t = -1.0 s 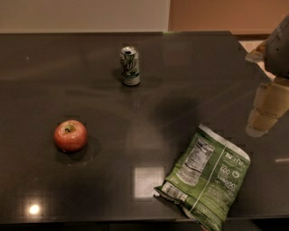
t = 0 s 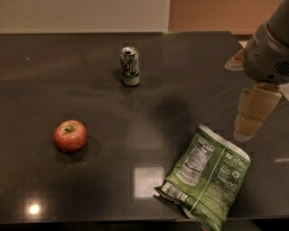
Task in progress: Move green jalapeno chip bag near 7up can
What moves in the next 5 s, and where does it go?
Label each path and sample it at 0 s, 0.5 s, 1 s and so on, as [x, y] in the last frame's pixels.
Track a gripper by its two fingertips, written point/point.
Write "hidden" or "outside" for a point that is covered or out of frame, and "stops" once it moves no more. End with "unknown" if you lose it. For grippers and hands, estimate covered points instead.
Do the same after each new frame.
green jalapeno chip bag: [207, 176] [207, 176] [207, 176] [207, 176] [207, 176] [207, 176] [206, 176] [204, 174] [199, 168] [199, 153] [198, 125]
robot gripper: [225, 67]/[241, 139] [209, 88]/[235, 165] [198, 106]/[237, 187] [190, 122]/[239, 204] [186, 134]/[242, 214] [182, 137]/[237, 215] [183, 148]/[228, 209] [186, 158]/[216, 197] [188, 159]/[203, 179] [191, 144]/[202, 163] [189, 117]/[198, 136]

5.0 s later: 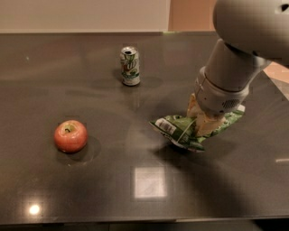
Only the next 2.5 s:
green jalapeno chip bag: [198, 125] [188, 103] [177, 88] [169, 85] [161, 82] [155, 81]
robot gripper: [189, 117]/[198, 136] [180, 96]/[188, 113] [171, 81]/[177, 96] [163, 79]/[169, 93] [155, 76]/[161, 90] [150, 74]/[156, 88]

